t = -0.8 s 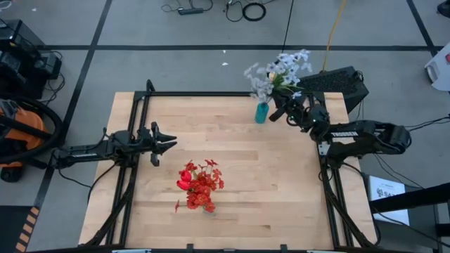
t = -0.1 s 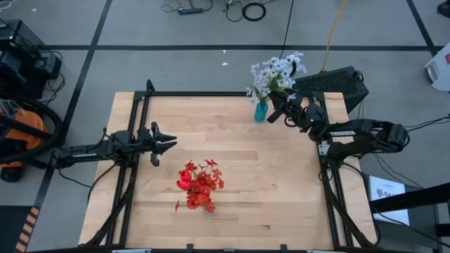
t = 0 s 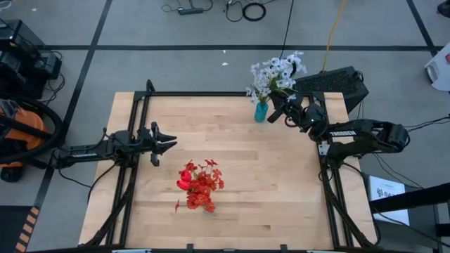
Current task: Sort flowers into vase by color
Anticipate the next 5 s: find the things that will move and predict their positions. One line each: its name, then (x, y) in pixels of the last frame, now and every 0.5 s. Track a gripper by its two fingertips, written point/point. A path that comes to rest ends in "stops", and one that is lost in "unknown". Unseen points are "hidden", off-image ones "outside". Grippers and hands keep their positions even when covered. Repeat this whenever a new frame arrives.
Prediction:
pale blue-white flower sprig: (274, 77) (271, 79) (265, 85) (259, 86) (264, 91) (265, 95) stops
robot's right gripper: (268, 90)/(268, 90) (267, 93)/(267, 93) (264, 100)/(264, 100) (262, 104)/(262, 104) (262, 105)/(263, 104) (264, 106)/(266, 103) (267, 113)/(270, 110) (266, 125)/(266, 125) (269, 147)/(269, 147) (275, 151)/(275, 151) (281, 148)/(281, 148)

